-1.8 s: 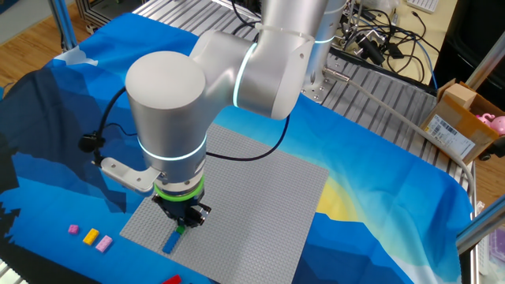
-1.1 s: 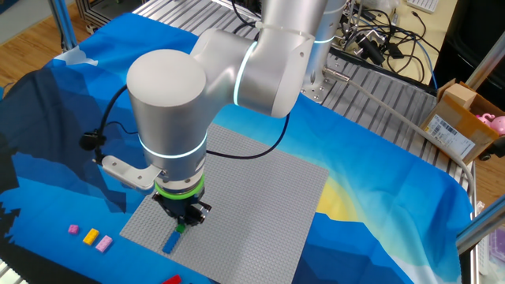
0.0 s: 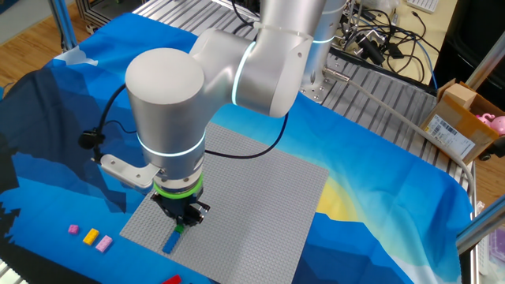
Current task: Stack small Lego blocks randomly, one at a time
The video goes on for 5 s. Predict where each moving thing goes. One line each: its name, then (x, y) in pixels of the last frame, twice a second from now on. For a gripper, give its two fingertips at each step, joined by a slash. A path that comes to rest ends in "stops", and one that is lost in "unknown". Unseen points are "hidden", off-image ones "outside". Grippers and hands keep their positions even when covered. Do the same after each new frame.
gripper: (185, 224)/(180, 221) (186, 223)/(181, 221) (186, 225)/(179, 222) (187, 221)/(179, 218) (184, 220)/(182, 220) (183, 221)/(183, 221) (183, 219)/(181, 218) (178, 229)/(170, 225) (167, 248)/(160, 243) (160, 264)/(152, 259) (166, 273)/(159, 267)

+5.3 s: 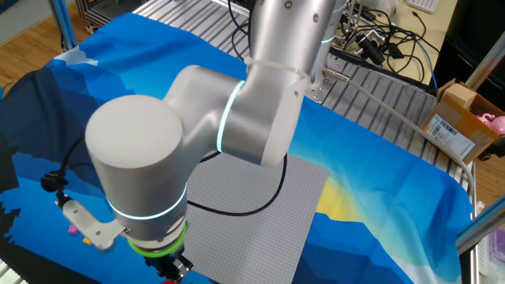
red Lego brick: (172, 282) hidden hidden hidden hidden hidden hidden (175, 234) stops
gripper: (169, 275)/(162, 269) (173, 280)/(166, 273) (174, 282)/(167, 277) (175, 282)/(169, 278) (177, 282)/(172, 278) (184, 268)/(180, 264) (183, 242)/(178, 239) (179, 232)/(174, 230) stops

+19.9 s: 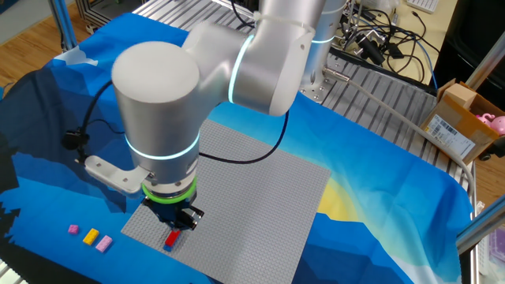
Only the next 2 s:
gripper: (175, 226)/(175, 226) (175, 219)/(175, 219) (176, 219)/(176, 219) (186, 211)/(186, 211) (190, 207)/(190, 207)

